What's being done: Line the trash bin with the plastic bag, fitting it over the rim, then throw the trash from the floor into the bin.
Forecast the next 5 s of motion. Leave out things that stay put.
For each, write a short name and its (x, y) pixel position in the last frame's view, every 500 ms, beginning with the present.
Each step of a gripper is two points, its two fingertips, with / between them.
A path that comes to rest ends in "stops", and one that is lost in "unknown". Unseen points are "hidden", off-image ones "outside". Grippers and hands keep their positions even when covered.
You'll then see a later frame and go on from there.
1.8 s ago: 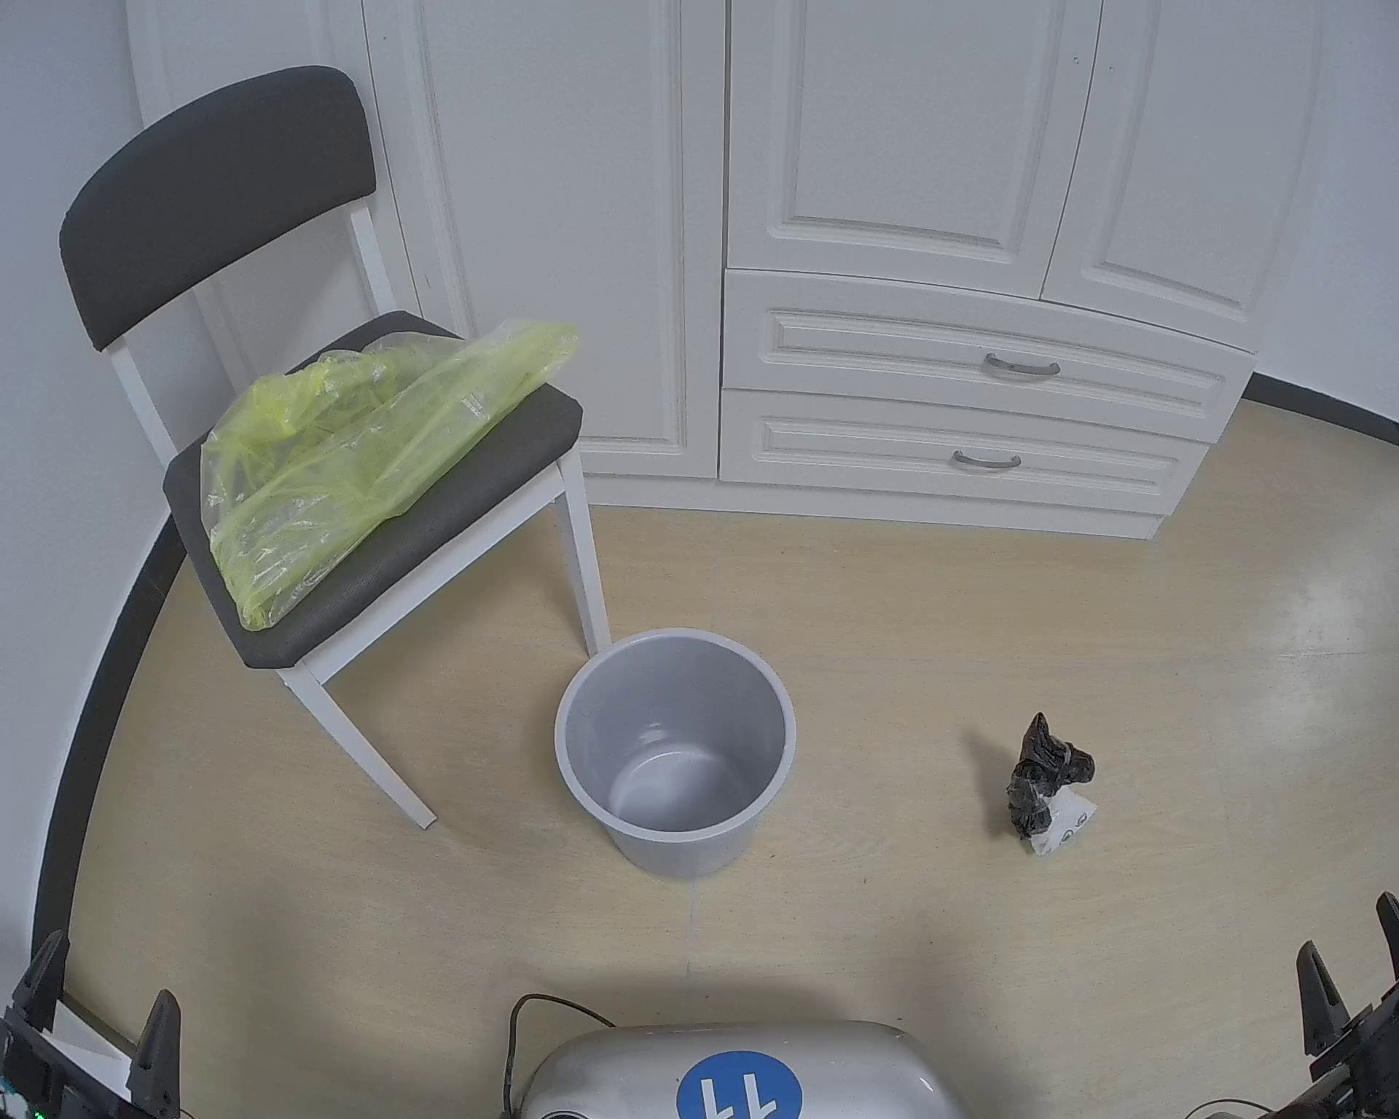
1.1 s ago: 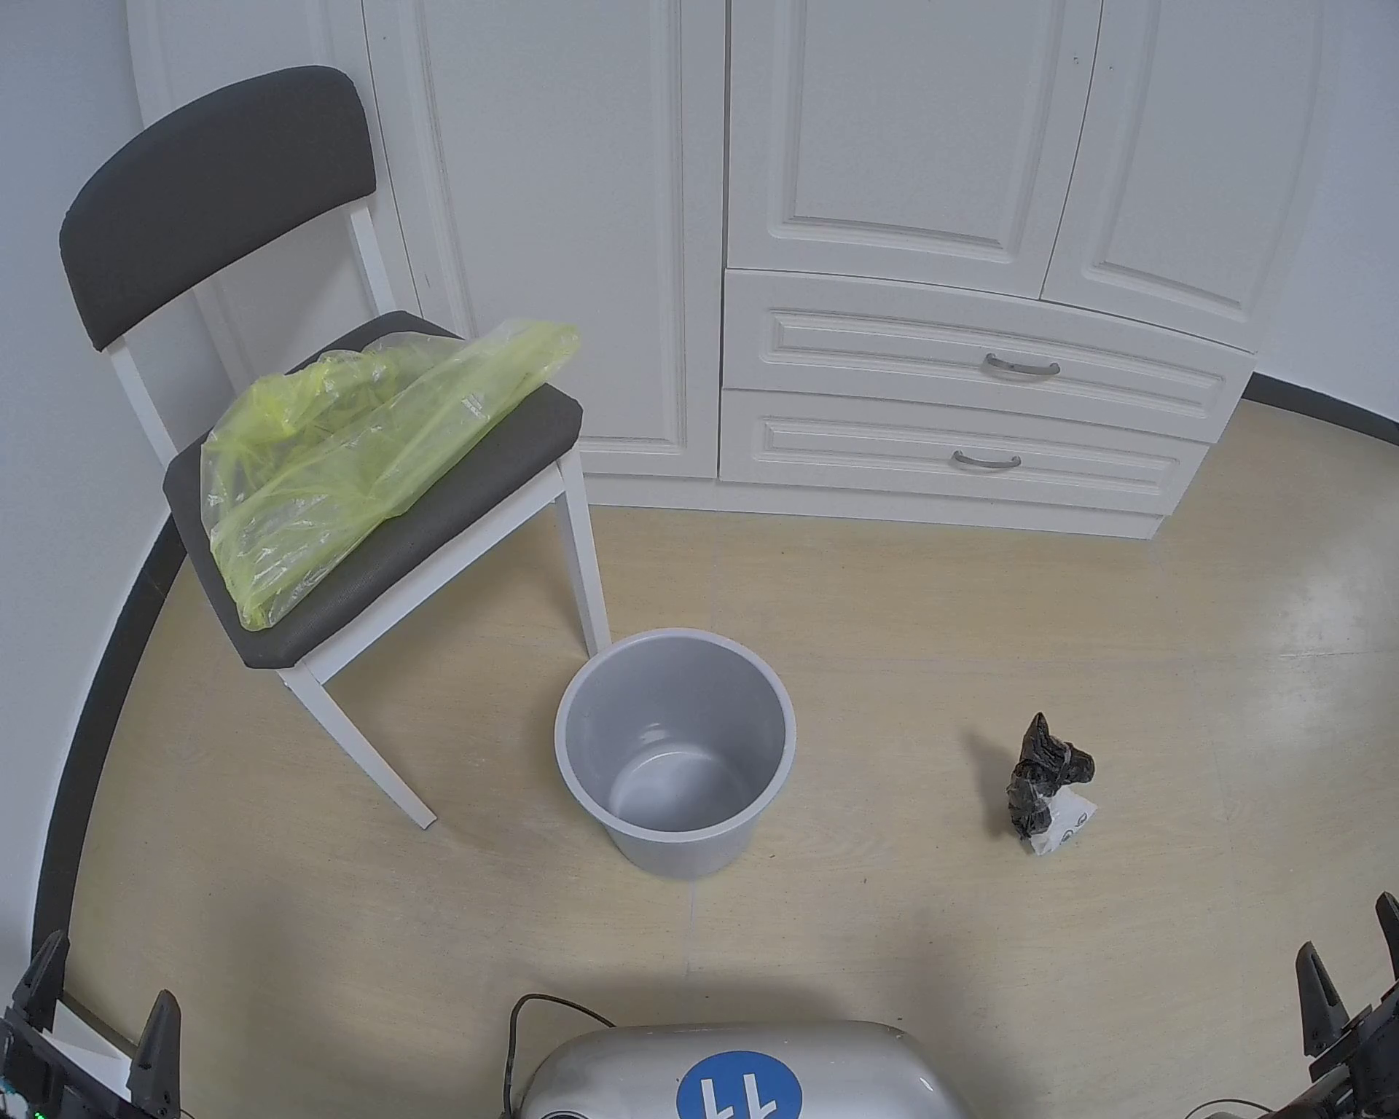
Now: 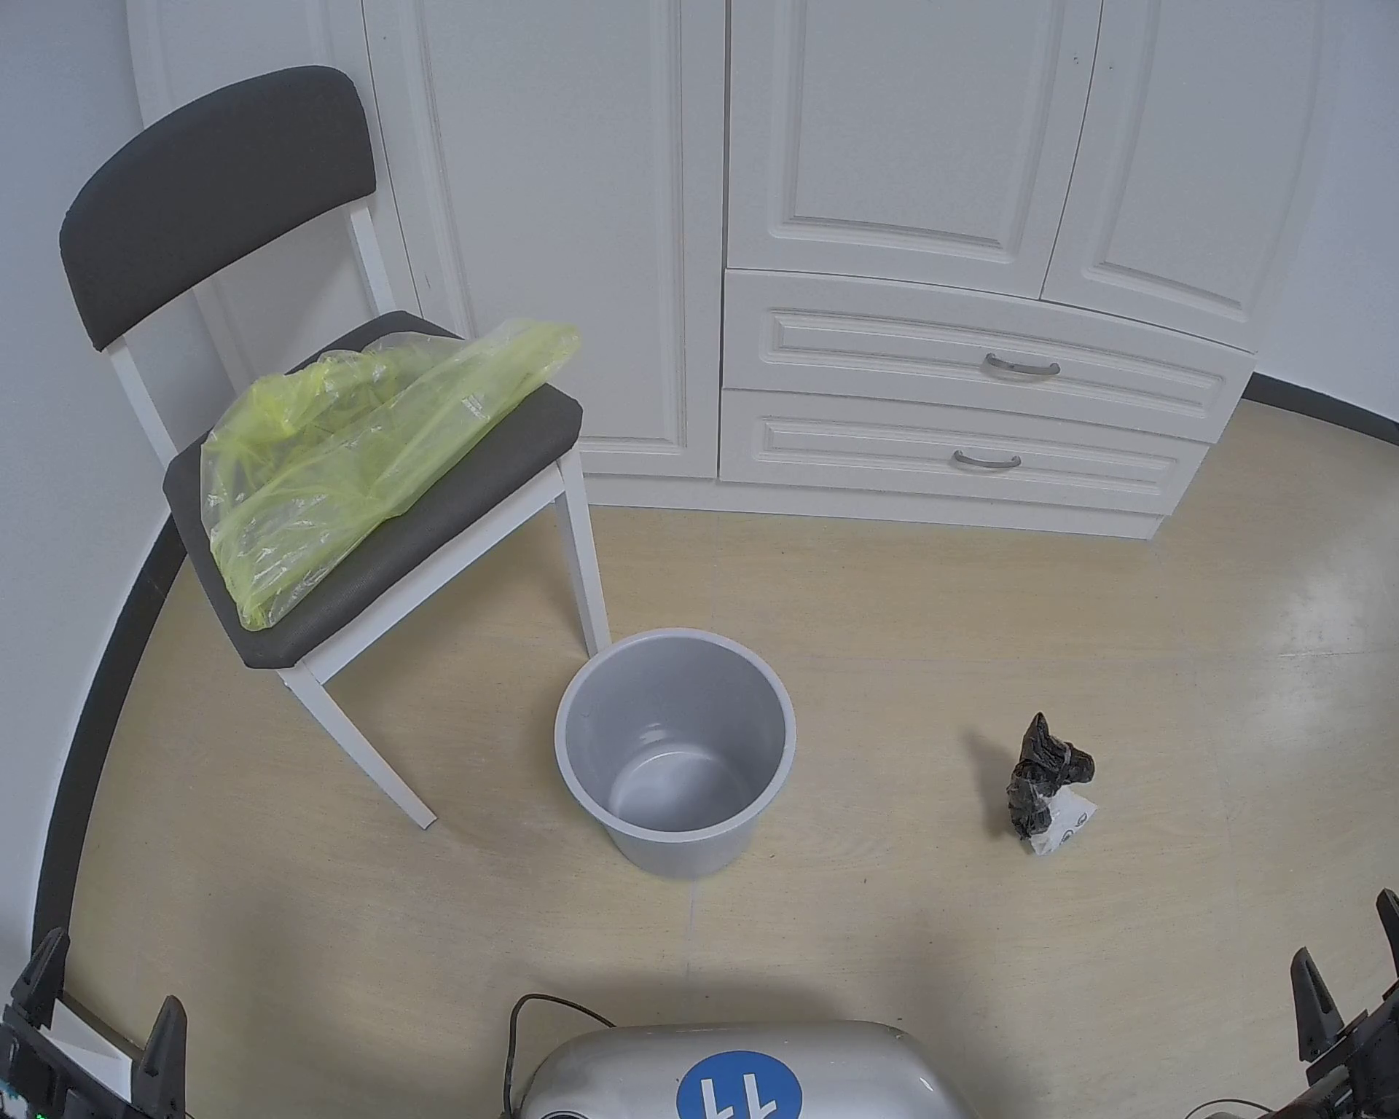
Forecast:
robot's left gripper: (66, 935)/(173, 998) (64, 935)/(168, 994) (65, 934)/(172, 997) (11, 870)/(103, 942) (21, 701)/(122, 752) (105, 624)/(224, 662) (189, 566)/(303, 617) (187, 576)/(290, 624) (166, 545)/(266, 593) (166, 553)/(262, 604) (176, 500)/(267, 549)
robot's right gripper: (1301, 953)/(1380, 897) (1360, 911)/outside (1376, 848)/outside (1363, 823)/outside (1369, 600)/outside (1340, 413)/outside (1339, 318)/outside (1329, 318)/(1394, 400) (1335, 308)/(1398, 394) stops

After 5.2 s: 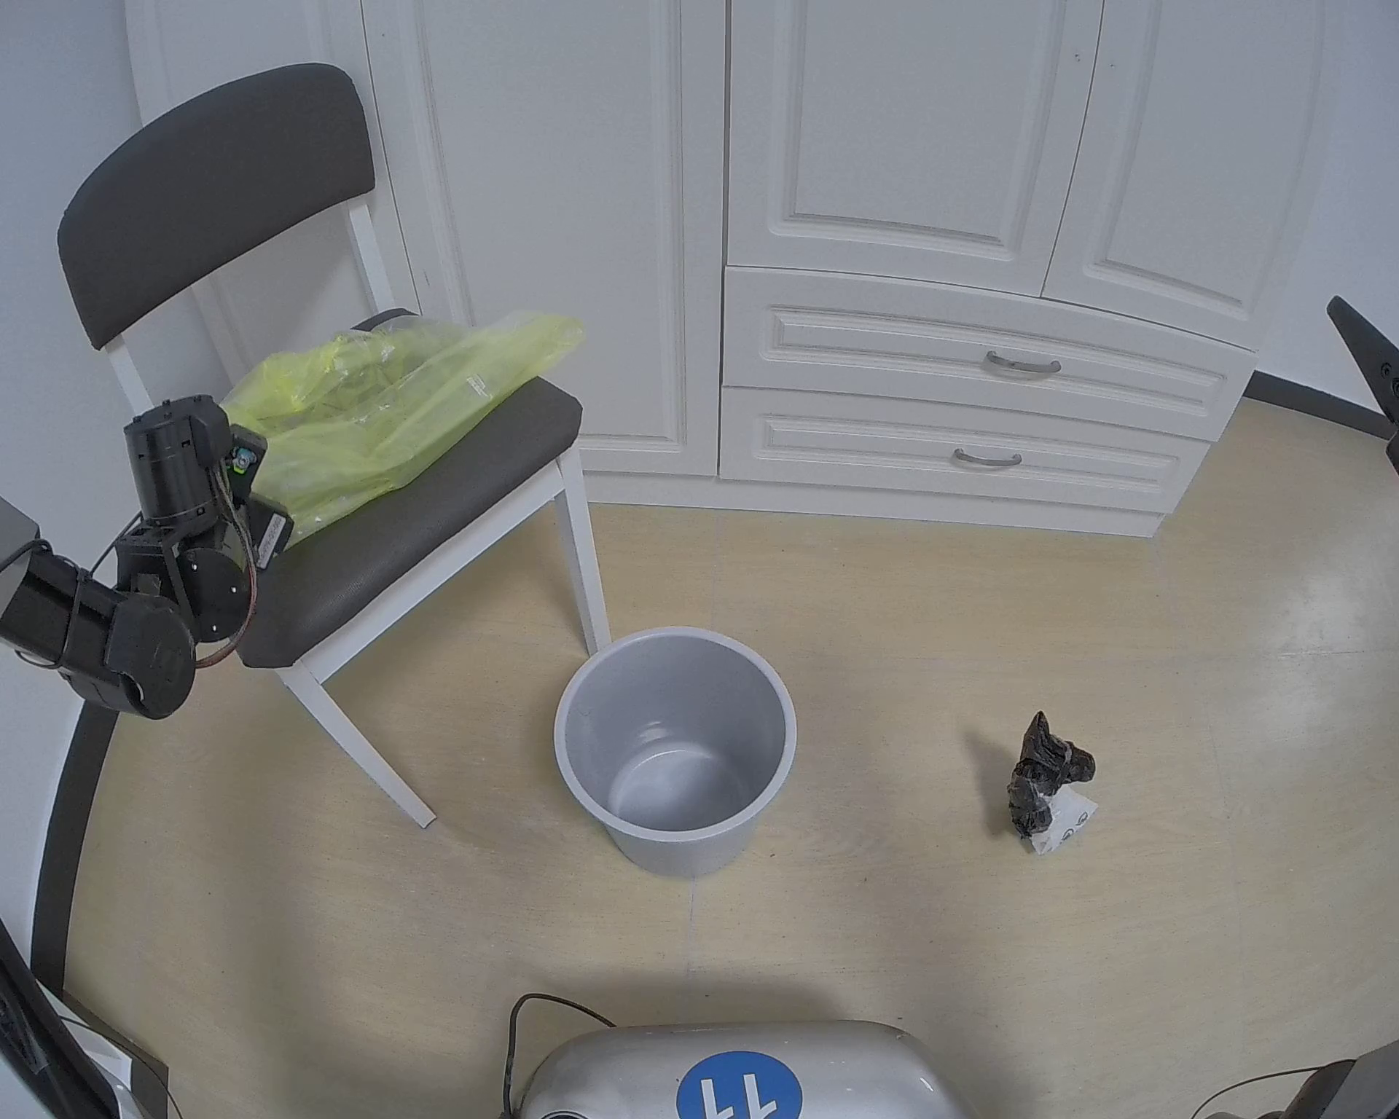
yellow plastic bag: (369, 415) (366, 417) (364, 419) (363, 420) (364, 415) (390, 413) (431, 412) (473, 411) (511, 406) (537, 434) (555, 475)
robot's left gripper: (168, 456)/(263, 498) (171, 453)/(265, 495) (164, 478)/(254, 522) (169, 481)/(258, 525) (221, 491)/(226, 493) (256, 487)/(262, 489) (320, 419)/(327, 420) (434, 338)/(441, 339) (442, 308)/(449, 308) (463, 298)/(471, 299) (473, 292)/(482, 293)
robot's right gripper: (1336, 306)/(1398, 391) (1336, 306)/(1398, 392) (1332, 311)/(1395, 395) (1329, 314)/(1392, 397) (1325, 322)/(1390, 403) (1314, 368)/(1386, 433) (1297, 397)/(1375, 449) (1190, 520)/(1290, 524) (1021, 493)/(1148, 491) (977, 527)/(1109, 516) (949, 592)/(1077, 569)

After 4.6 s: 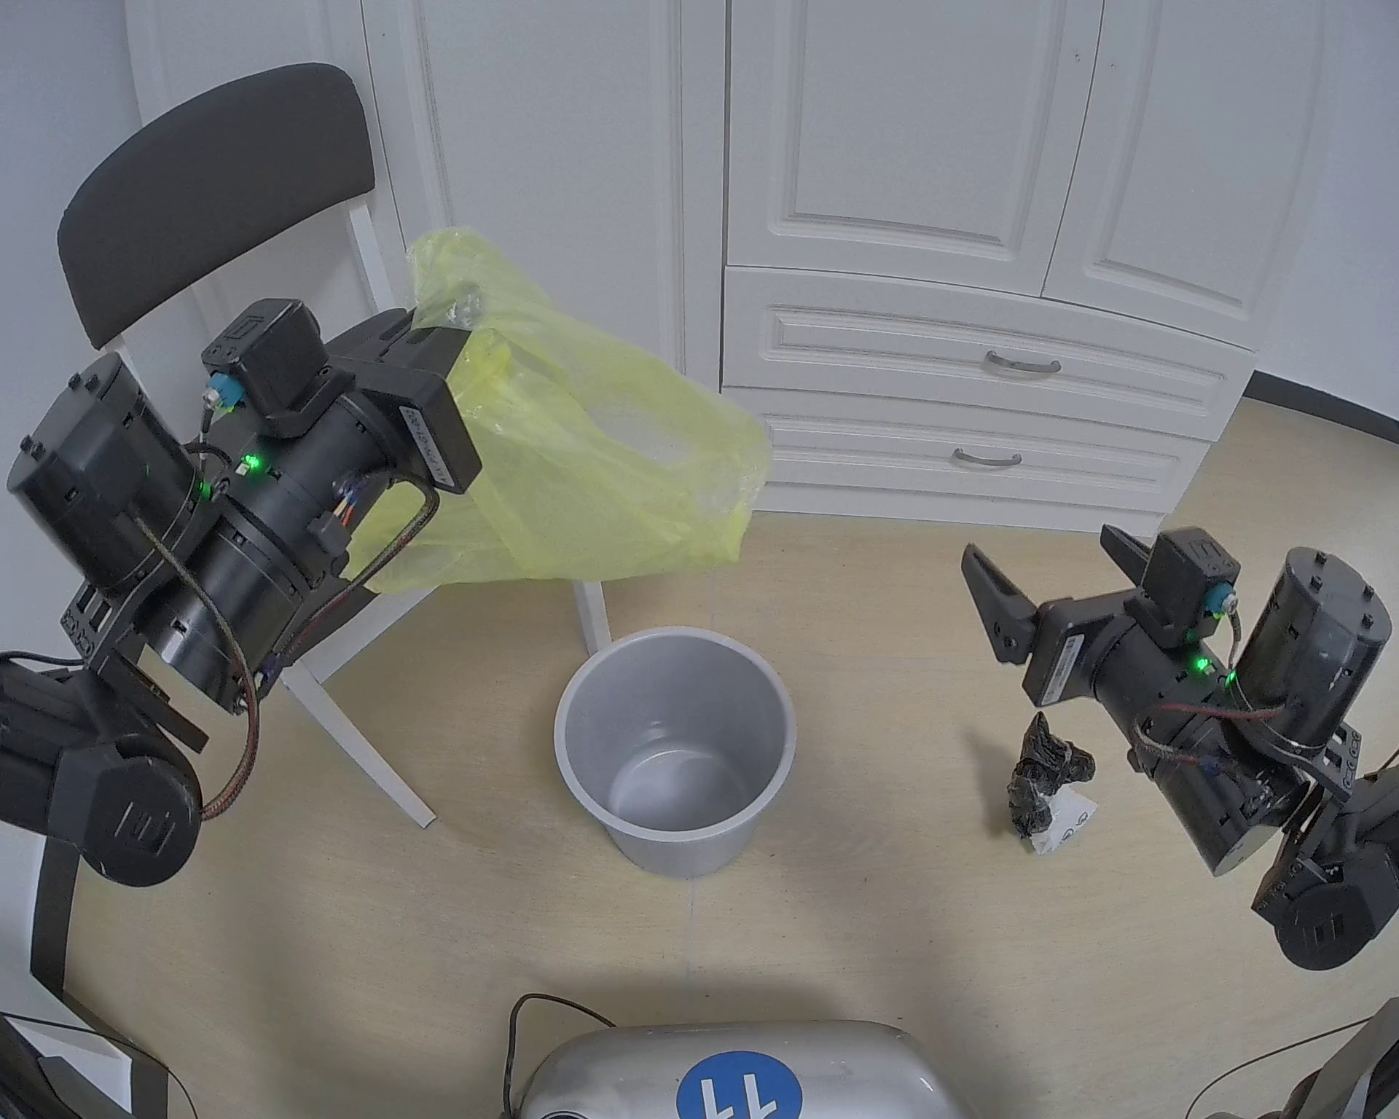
yellow plastic bag: (542, 441) (558, 484) (573, 515) (578, 521) (582, 533) (589, 539) (590, 536) (590, 533) (603, 542) (623, 559) (638, 559)
robot's left gripper: (466, 293)/(474, 294) (474, 292)/(483, 293) (467, 270)/(476, 272) (430, 260)/(439, 263) (439, 241)/(447, 244) (455, 236)/(463, 238) (464, 241)/(473, 244) (468, 245)/(476, 247) (490, 255)/(498, 259) (497, 279)/(505, 283) (500, 284)/(509, 288)
robot's right gripper: (973, 553)/(1103, 534) (944, 611)/(1071, 586) (924, 650)/(1032, 649) (915, 628)/(1022, 637) (903, 646)/(1011, 653) (859, 656)/(965, 667) (827, 660)/(912, 668) (815, 739)/(892, 745) (809, 697)/(886, 709) (839, 678)/(914, 690) (869, 673)/(910, 679)

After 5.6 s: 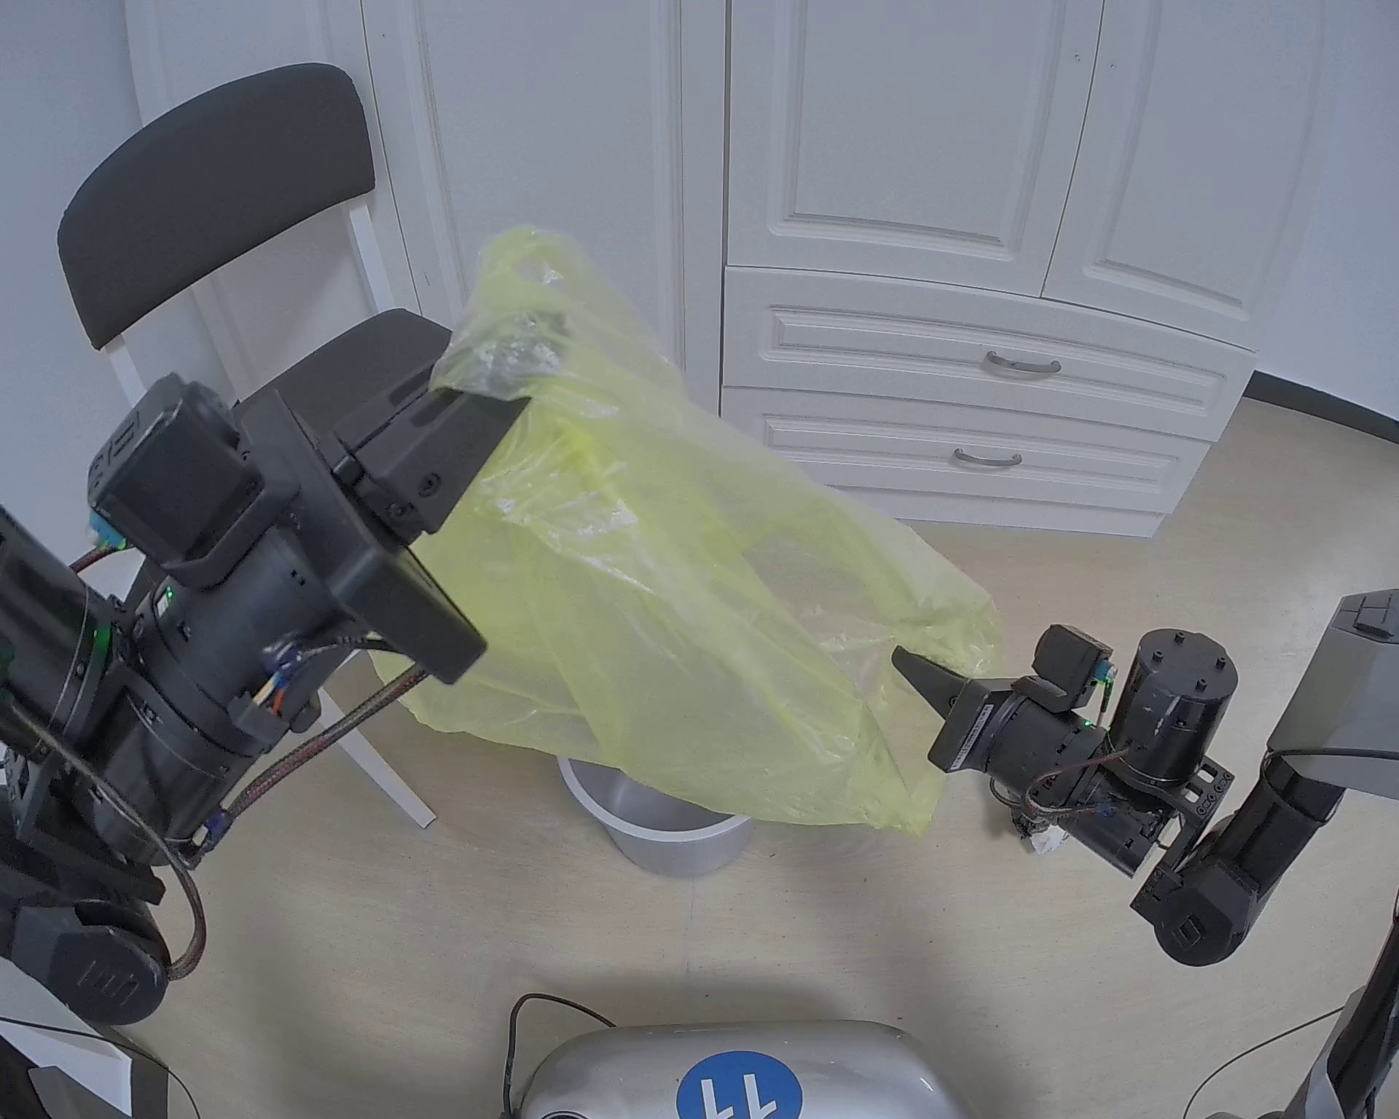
yellow plastic bag: (667, 581) (736, 635) (804, 688) (736, 659) (708, 658) (698, 661) (694, 661) (694, 647) (702, 629) (719, 634) (714, 627)
robot's left gripper: (544, 319)/(553, 323) (616, 473)/(624, 477) (547, 604)/(553, 608) (457, 558)/(463, 561) (419, 540)/(424, 543) (410, 540)/(416, 543) (404, 536)/(410, 539) (410, 501)/(415, 504) (461, 443)/(467, 446) (540, 495)/(546, 499) (520, 473)/(526, 477)
robot's right gripper: (899, 656)/(903, 656) (930, 636)/(934, 636) (945, 613)/(950, 613) (958, 663)/(964, 661) (970, 706)/(977, 703) (973, 724)/(979, 722) (981, 734)/(987, 730) (981, 728)/(987, 725) (972, 696)/(978, 694) (950, 657)/(956, 655) (954, 660)/(960, 658)

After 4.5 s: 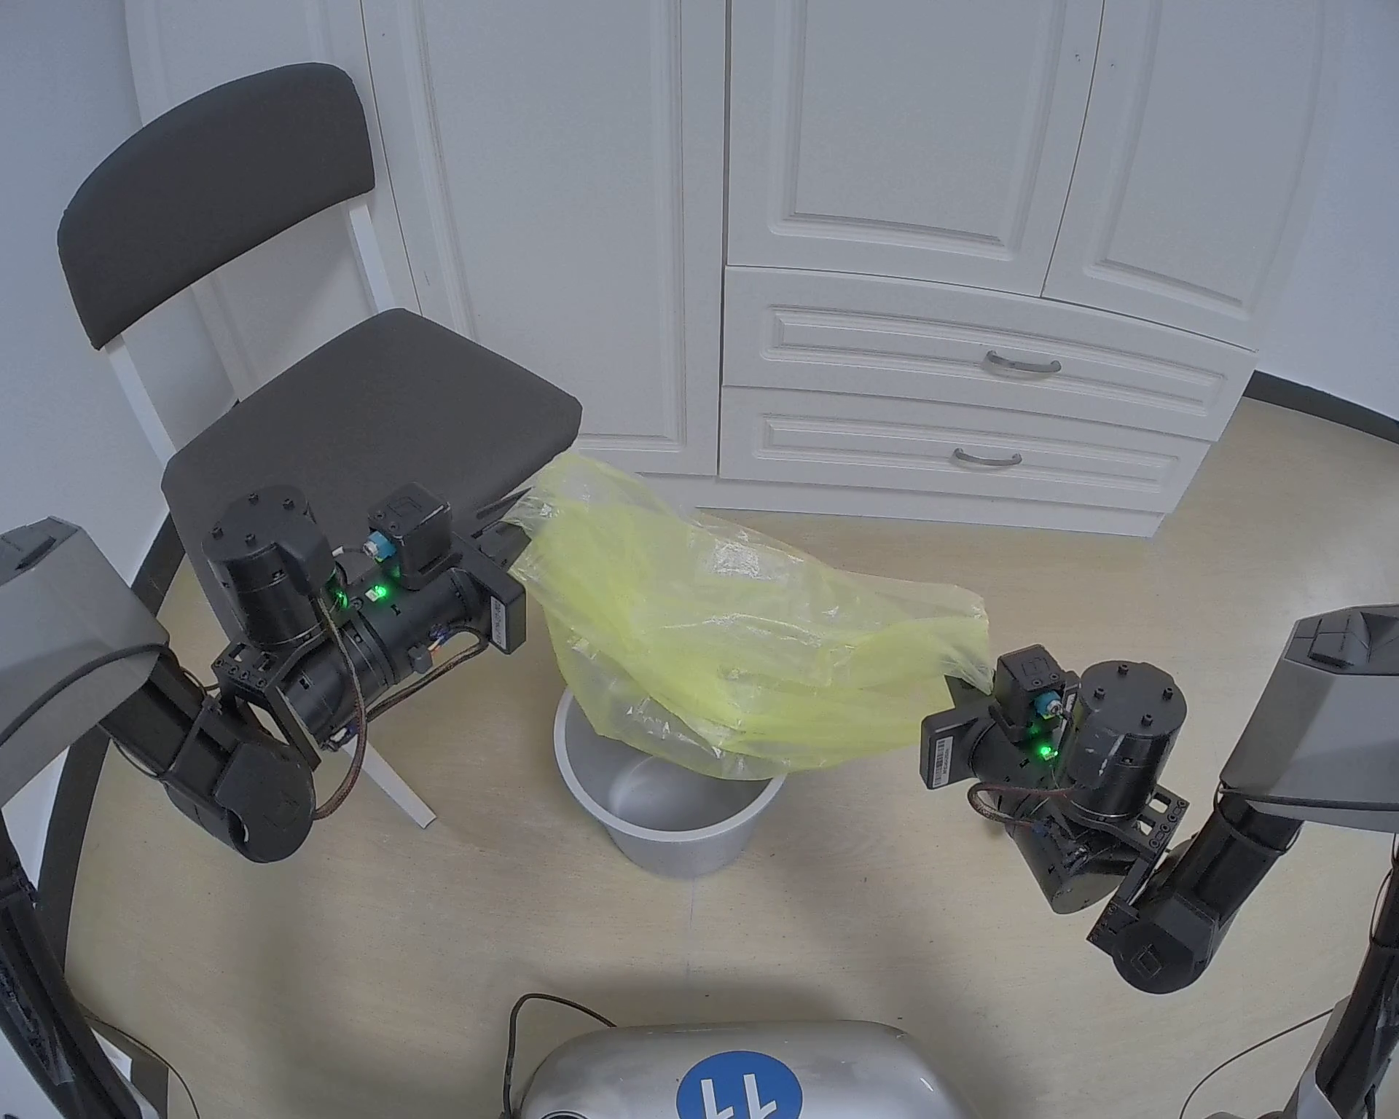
yellow plastic bag: (719, 634) (714, 627) (709, 619) (704, 612) (719, 629) (734, 646) (716, 662) (697, 673) (695, 688) (706, 711) (706, 726)
robot's left gripper: (540, 495)/(546, 499) (520, 473)/(526, 477) (441, 454)/(447, 457) (445, 477)/(451, 480) (501, 476)/(508, 480) (587, 499)/(593, 504) (631, 547)/(637, 552) (678, 584)/(684, 589) (693, 613)/(699, 617) (703, 644)/(708, 648) (659, 662)/(663, 664)
robot's right gripper: (950, 657)/(956, 655) (954, 660)/(960, 658) (986, 673)/(992, 672) (990, 696)/(995, 694) (975, 670)/(981, 668) (920, 665)/(927, 663) (816, 675)/(822, 674) (750, 671)/(756, 671) (747, 694)/(753, 694) (767, 705)/(772, 706) (768, 736)/(773, 737)

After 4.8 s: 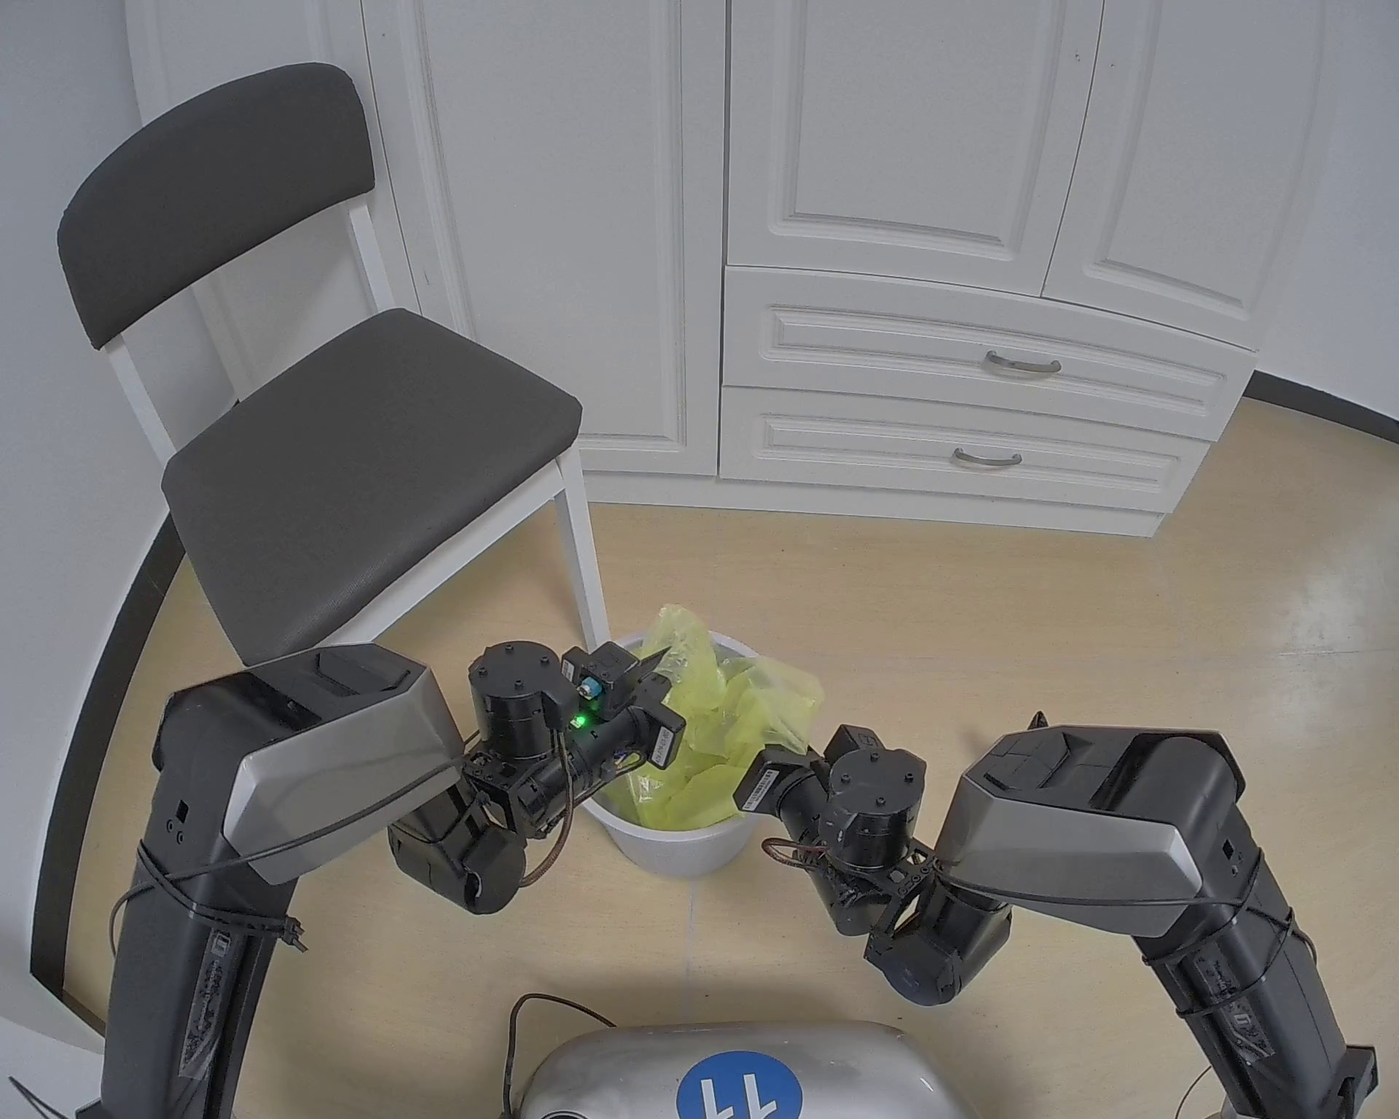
yellow plastic bag: (708, 721) (704, 733) (699, 745) (704, 741) (699, 743) (699, 743) (703, 769) (707, 795) (705, 807) (699, 815) (696, 816)
robot's left gripper: (675, 653)/(680, 656) (635, 671)/(640, 674) (578, 666)/(582, 669) (535, 646)/(540, 648) (513, 648)/(518, 650) (499, 649)/(504, 652) (506, 672)/(510, 675) (486, 713)/(489, 717) (455, 720)/(459, 724) (465, 738)/(469, 742) (480, 743)/(484, 746)
robot's right gripper: (770, 722)/(775, 723) (772, 753)/(777, 754) (830, 781)/(835, 780) (869, 802)/(873, 801) (890, 812)/(894, 811) (907, 804)/(911, 802) (917, 843)/(922, 841) (922, 879)/(926, 876) (926, 896)/(930, 893) (914, 915)/(918, 911) (909, 880)/(913, 877)

